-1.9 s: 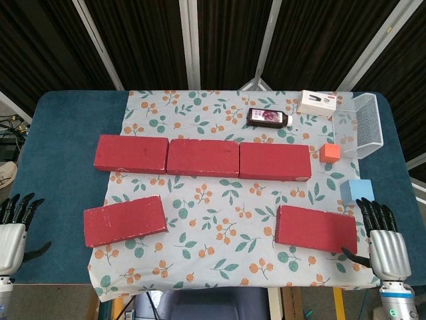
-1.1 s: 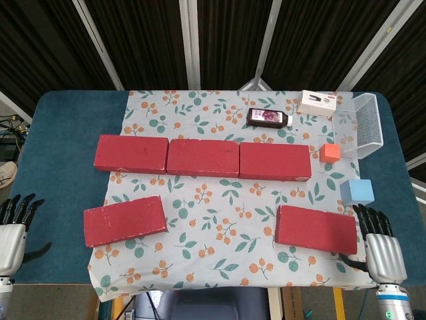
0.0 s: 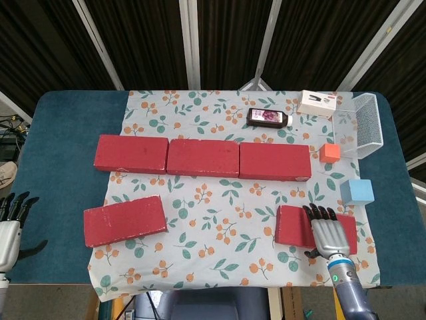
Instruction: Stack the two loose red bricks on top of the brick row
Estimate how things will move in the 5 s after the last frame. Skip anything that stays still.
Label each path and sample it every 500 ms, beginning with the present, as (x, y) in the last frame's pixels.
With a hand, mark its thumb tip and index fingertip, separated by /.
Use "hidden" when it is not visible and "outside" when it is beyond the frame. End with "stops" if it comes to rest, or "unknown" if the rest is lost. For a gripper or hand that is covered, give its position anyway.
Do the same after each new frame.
red brick: (316, 229) (316, 228) (317, 228) (317, 229) (314, 221) (294, 183) (258, 151) (246, 146) (244, 150) (244, 151) (246, 153)
left robot hand: (47, 241)/(39, 198) (47, 241)/(39, 198) (49, 241)/(41, 198) (50, 241)/(44, 199) (49, 241)/(41, 198) (43, 237)/(32, 195) (38, 234)/(28, 193) stops
right robot hand: (305, 253)/(304, 206) (300, 247)/(300, 201) (307, 247)/(307, 203) (311, 248)/(311, 204) (308, 242)/(308, 198) (288, 206)/(286, 160) (253, 171)/(249, 126) (241, 165)/(239, 123) (237, 168)/(236, 128) (238, 169)/(236, 129) (240, 171)/(238, 131)

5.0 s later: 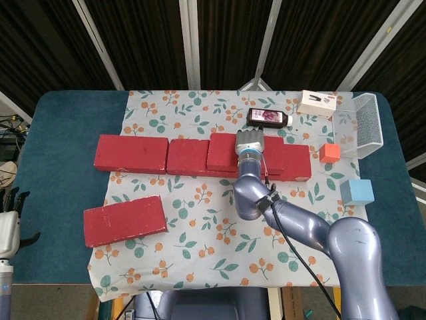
left robot hand: (40, 233)/(29, 193) (41, 233)/(31, 193) (41, 233)/(31, 193) (41, 233)/(31, 193) (40, 233)/(30, 193) (39, 233)/(28, 193) (40, 233)/(28, 191) (52, 234)/(37, 188) (67, 241)/(55, 193) (85, 238)/(81, 189) (110, 238)/(112, 192)
right robot hand: (240, 171)/(238, 131) (241, 171)/(240, 131) (241, 171)/(240, 131) (241, 171)/(239, 130) (240, 171)/(239, 130) (240, 171)/(237, 130) (249, 175)/(242, 128) (295, 198)/(300, 147) (335, 240)/(350, 191) (338, 247)/(355, 199) (335, 249)/(350, 201)

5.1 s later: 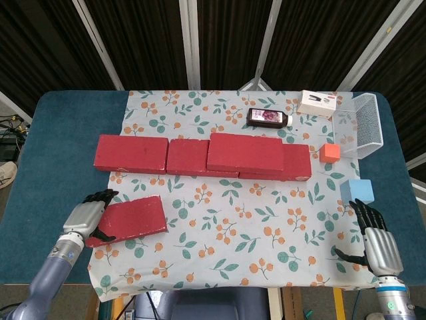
red brick: (125, 221) (125, 221) (125, 221) (123, 218) (123, 202) (132, 169) (144, 134) (155, 138) (160, 144) (163, 145) (165, 144)
left robot hand: (115, 238)/(118, 193) (127, 240)/(130, 197) (128, 240)/(132, 197) (127, 237)/(131, 194) (127, 221)/(133, 180) (132, 188)/(146, 147) (143, 151)/(159, 113) (153, 153)/(170, 119) (157, 159)/(174, 126) (160, 160)/(178, 127) (164, 160)/(179, 125)
right robot hand: (335, 249)/(349, 201) (337, 248)/(353, 201) (338, 248)/(355, 201) (341, 247)/(359, 200) (342, 246)/(361, 200) (345, 244)/(364, 199) (350, 243)/(370, 200) (350, 243)/(371, 201) (351, 242)/(374, 200) stops

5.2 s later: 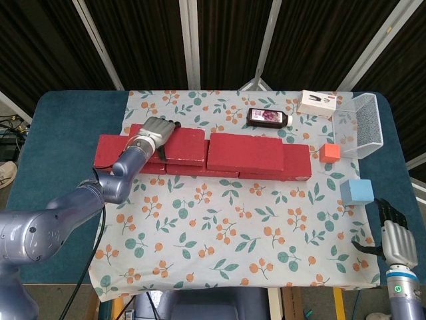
red brick: (166, 145) (167, 147) (170, 147) stops
robot's left hand: (169, 147) (170, 149) (173, 149) (173, 150) (173, 152) (175, 152) (176, 153) (177, 150) (178, 148) stops

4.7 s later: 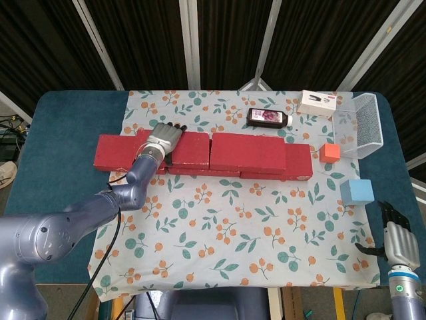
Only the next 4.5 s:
left robot hand: (172, 165)/(186, 127) (172, 165)/(187, 128) (172, 165)/(186, 127) (172, 165)/(186, 127) (172, 165)/(186, 127) (173, 166)/(188, 129) (173, 167)/(187, 129) (171, 165)/(186, 127) (161, 160)/(175, 120) (136, 159)/(144, 116)

